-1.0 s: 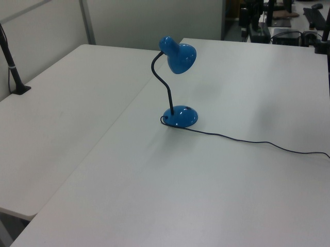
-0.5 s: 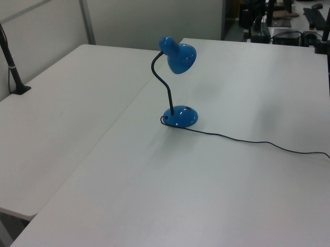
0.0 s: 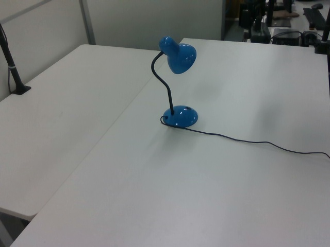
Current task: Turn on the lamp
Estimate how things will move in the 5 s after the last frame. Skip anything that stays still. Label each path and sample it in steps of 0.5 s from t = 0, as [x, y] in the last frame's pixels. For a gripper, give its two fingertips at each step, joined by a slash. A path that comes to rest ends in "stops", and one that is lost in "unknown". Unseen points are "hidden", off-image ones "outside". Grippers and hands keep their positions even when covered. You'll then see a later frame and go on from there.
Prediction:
gripper: [258, 30]/[248, 38] [253, 37]/[248, 41] [239, 50]/[239, 51] [217, 76]/[217, 76] [197, 95]/[197, 95] [190, 102]/[190, 102] [186, 107]/[186, 107] [186, 108]/[186, 108] [185, 108]/[185, 108] [215, 75]/[215, 75] [245, 47]/[245, 48]

